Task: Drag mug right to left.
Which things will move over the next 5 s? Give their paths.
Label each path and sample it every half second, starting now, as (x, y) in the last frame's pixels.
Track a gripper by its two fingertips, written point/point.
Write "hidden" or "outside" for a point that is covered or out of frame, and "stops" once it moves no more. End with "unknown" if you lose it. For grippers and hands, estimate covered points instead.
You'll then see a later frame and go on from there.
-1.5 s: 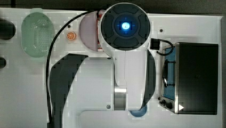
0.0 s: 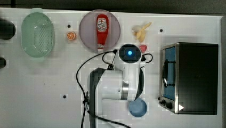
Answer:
green mug: hidden hidden (126, 83) (126, 83) (122, 82) (108, 82) (95, 80) (85, 77) (75, 76) (63, 77) hidden
gripper: (129, 79)/(113, 74) (127, 81)/(112, 78) (126, 82)/(114, 80) (119, 82)/(114, 81) (114, 80)/(109, 80) (99, 82)/(95, 82) (87, 77)/(82, 77) (77, 75)/(72, 75) (65, 76)/(60, 76) (54, 77)/(49, 78) (53, 80)/(43, 80)

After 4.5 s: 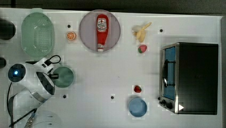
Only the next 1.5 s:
gripper: (54, 77)/(49, 77) (52, 80)/(43, 80) (52, 69)/(34, 65) (86, 40)/(65, 27)

